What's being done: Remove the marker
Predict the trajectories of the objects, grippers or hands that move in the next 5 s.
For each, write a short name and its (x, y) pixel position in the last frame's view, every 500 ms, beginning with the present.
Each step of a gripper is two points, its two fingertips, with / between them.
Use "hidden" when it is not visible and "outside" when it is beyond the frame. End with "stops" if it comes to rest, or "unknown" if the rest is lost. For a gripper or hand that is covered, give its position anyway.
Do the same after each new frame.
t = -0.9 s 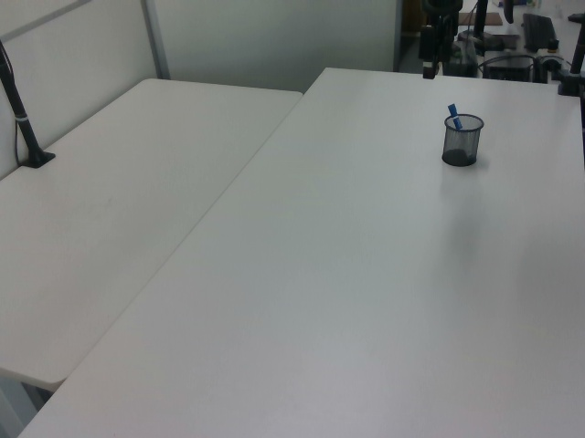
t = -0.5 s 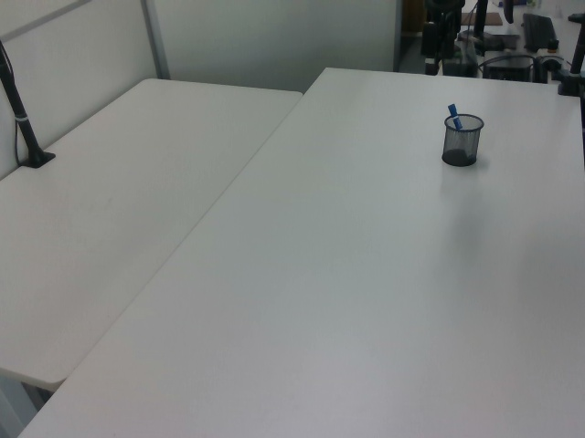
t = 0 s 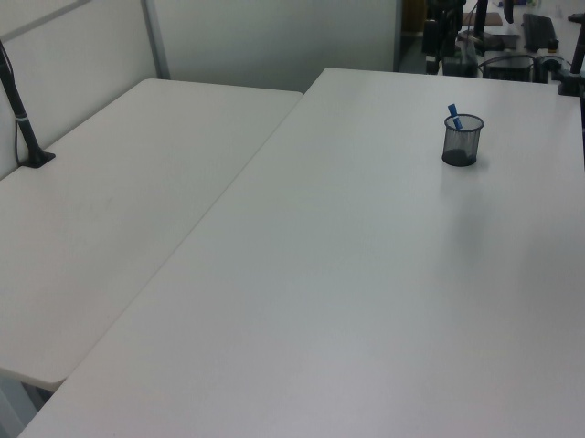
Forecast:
blue and white marker: (462, 132) (462, 132) (462, 132) (462, 132) (462, 132) (462, 132) (464, 131) (464, 113) (463, 87) (467, 106) (456, 170)
gripper: (447, 57)/(432, 73) (453, 51)/(438, 66) (459, 73)/(441, 88) (465, 83)/(446, 96) (462, 96)/(447, 108) (456, 106)/(448, 112) (453, 108)/(450, 111) (450, 94)/(447, 97) (450, 46)/(447, 48) (449, 76)/(446, 79) (434, 150)/(432, 154)

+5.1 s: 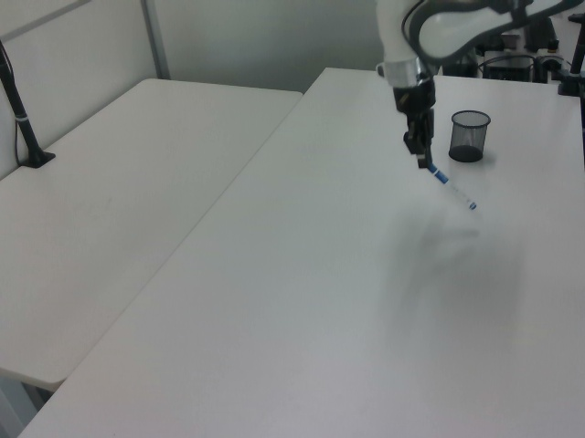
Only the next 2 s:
blue and white marker: (452, 186) (432, 223) stops
gripper: (427, 165)/(425, 168) (409, 194)/(405, 201) (400, 189)/(391, 202) (417, 102)/(398, 117) (447, 61)/(429, 74)

